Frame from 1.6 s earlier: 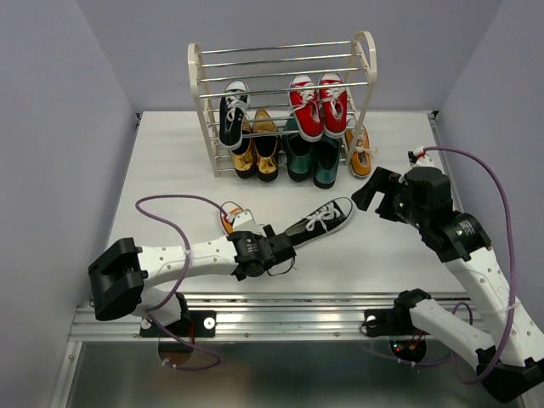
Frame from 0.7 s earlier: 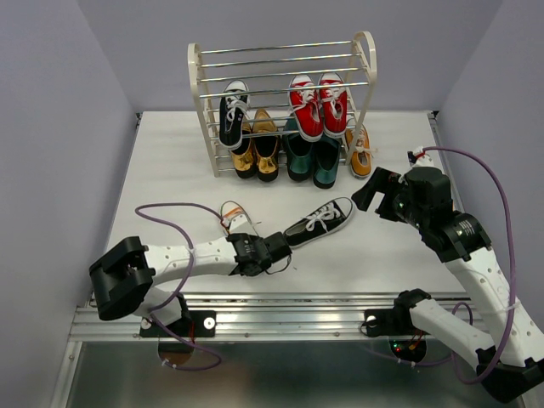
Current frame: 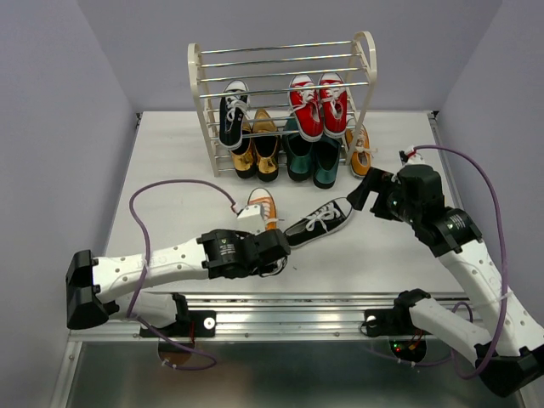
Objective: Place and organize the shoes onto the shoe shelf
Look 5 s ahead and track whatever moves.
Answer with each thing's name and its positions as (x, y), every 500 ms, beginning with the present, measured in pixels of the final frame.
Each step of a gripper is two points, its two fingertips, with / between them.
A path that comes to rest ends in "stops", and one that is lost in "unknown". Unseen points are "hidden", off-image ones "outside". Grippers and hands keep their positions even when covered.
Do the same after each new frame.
orange sneaker: (264, 222) (266, 179) (268, 145) (275, 146) (278, 108) (265, 88) (251, 76) (239, 65) (239, 65) (241, 68) (242, 70)
robot's left gripper: (268, 261)/(270, 260) (270, 202)/(273, 202) (269, 182)/(271, 182) (273, 181)/(276, 181) (271, 148)/(275, 148) (267, 119)/(270, 119) (239, 99)/(242, 99) (241, 100)/(244, 100) (240, 99)/(244, 99) (235, 92)/(245, 91) (231, 88)/(243, 86)
robot's right gripper: (349, 196)/(376, 203) (350, 195)/(378, 202) (352, 194)/(380, 201) (354, 194)/(382, 202) (353, 194)/(382, 202) (354, 193)/(382, 201) (359, 192)/(387, 201) (361, 195)/(390, 203) stops

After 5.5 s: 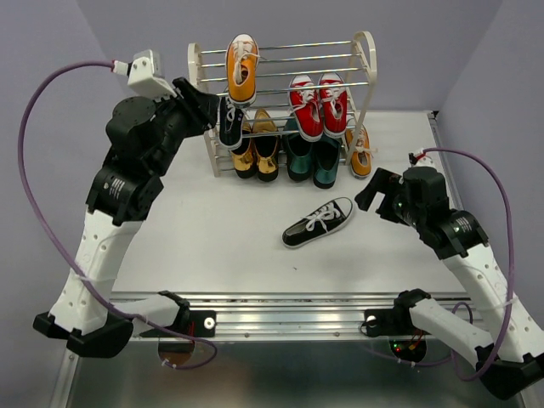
orange sneaker: (358, 149) (358, 149) (358, 149) (358, 149) (360, 149) (371, 168) (371, 193) stops
robot's left gripper: (202, 99)/(218, 95) (213, 147)/(227, 144) (212, 183)/(226, 181) (205, 189)/(220, 186) (204, 191)/(219, 187) (207, 191)/(222, 188) (212, 188)/(226, 185) (217, 191)/(231, 189) (223, 191)/(237, 188) stops
robot's right gripper: (357, 196)/(386, 206) (356, 197)/(384, 208) (360, 185)/(388, 196) (363, 164)/(387, 177) (365, 164)/(377, 170) (382, 183)/(383, 184) (377, 195)/(402, 210) (369, 211)/(394, 225) stops

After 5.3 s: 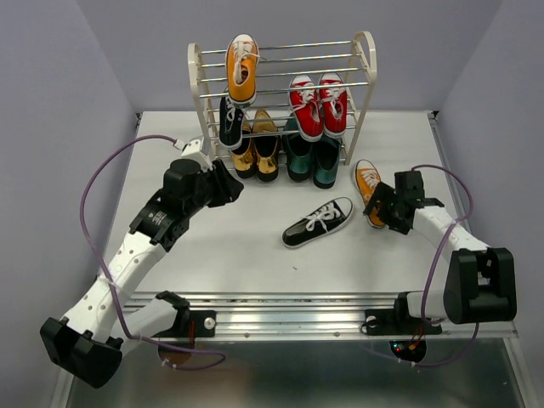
black sneaker with white laces: (318, 222) (318, 222) (318, 222) (318, 222) (318, 222) (318, 222) (318, 222) (315, 225) (299, 195) (267, 155) (263, 140)
robot's left gripper: (230, 187)/(242, 185) (240, 189)/(252, 187) (238, 182)/(250, 182) (232, 180)/(245, 180) (271, 210)/(286, 213) (278, 225)/(291, 229) (283, 229)/(294, 232) (290, 231)/(290, 231) (268, 208)/(268, 208) (240, 174)/(240, 174) (246, 164)/(246, 164)
robot's right gripper: (365, 214)/(390, 226) (362, 206)/(386, 219) (363, 204)/(387, 216) (368, 188)/(393, 201) (367, 184)/(393, 197) (370, 191)/(398, 204) (372, 193)/(399, 206) (372, 195)/(399, 208) stops

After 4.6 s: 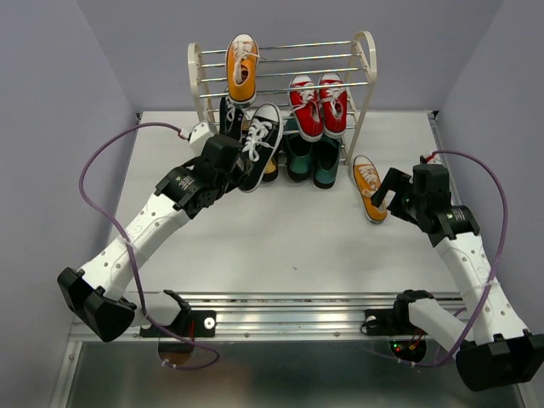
black sneaker with white laces: (259, 147) (264, 138) (262, 114) (265, 108) (265, 107) (266, 116) stops
robot's left gripper: (240, 173)/(240, 173) (247, 162)/(247, 162) (249, 141)/(249, 141) (256, 142)/(256, 142) (256, 141)/(256, 141) (257, 142)/(257, 142) (257, 141)/(257, 141) (255, 135)/(255, 135) (258, 121)/(265, 113) (264, 140)/(272, 134) (252, 165)/(259, 160)
robot's right gripper: (373, 197)/(401, 210) (374, 199)/(402, 212) (375, 201)/(403, 214) (377, 203)/(405, 216) (377, 204)/(405, 217) (376, 204)/(404, 217) (376, 205)/(404, 217) (376, 205)/(404, 217) (376, 205)/(404, 218) (369, 210)/(398, 221) (369, 208)/(396, 220)

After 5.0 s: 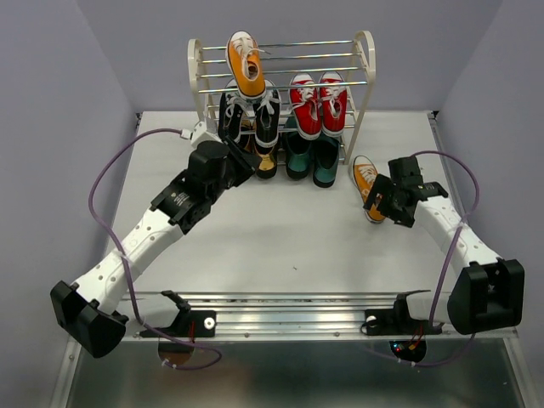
orange sneaker: (370, 189) (370, 189) (366, 192) (348, 206) (326, 221) (305, 233) (298, 236) (298, 236) (296, 239) (299, 175) (303, 96)
robot's left gripper: (253, 163)/(260, 158) (239, 200)/(245, 196) (232, 203)/(236, 201) (263, 233)/(267, 232) (268, 238)/(275, 235) (271, 246)/(289, 238) (292, 254)/(307, 249) (295, 259)/(307, 255) (294, 265)/(294, 265) (292, 208)/(292, 208) (299, 117)/(299, 117)
robot's right gripper: (368, 209)/(395, 221) (382, 201)/(402, 216) (381, 214)/(382, 215) (365, 228)/(366, 228) (339, 253)/(339, 253) (313, 238)/(341, 245) (344, 219)/(374, 230) (344, 223)/(374, 233) (345, 222)/(375, 232) (360, 213)/(389, 226) (358, 210)/(389, 223)

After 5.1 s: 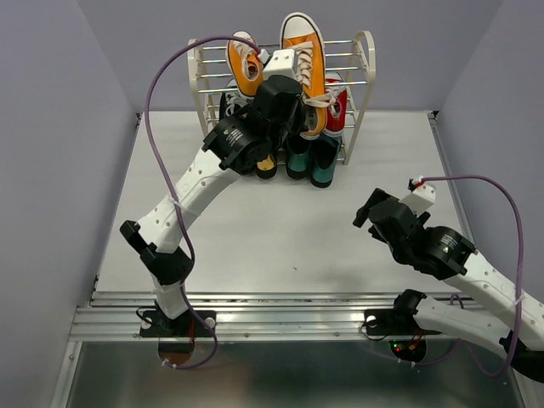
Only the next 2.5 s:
orange sneaker: (303, 76) (292, 51) (289, 56) (291, 67) stops
robot's left gripper: (299, 111)/(299, 111) (287, 84)/(287, 84) (280, 86)/(280, 86) (277, 73)/(287, 72) (269, 53)/(284, 52) (231, 93)/(250, 94)
robot's right gripper: (359, 211)/(389, 224) (370, 215)/(400, 230) (366, 215)/(397, 230) stops

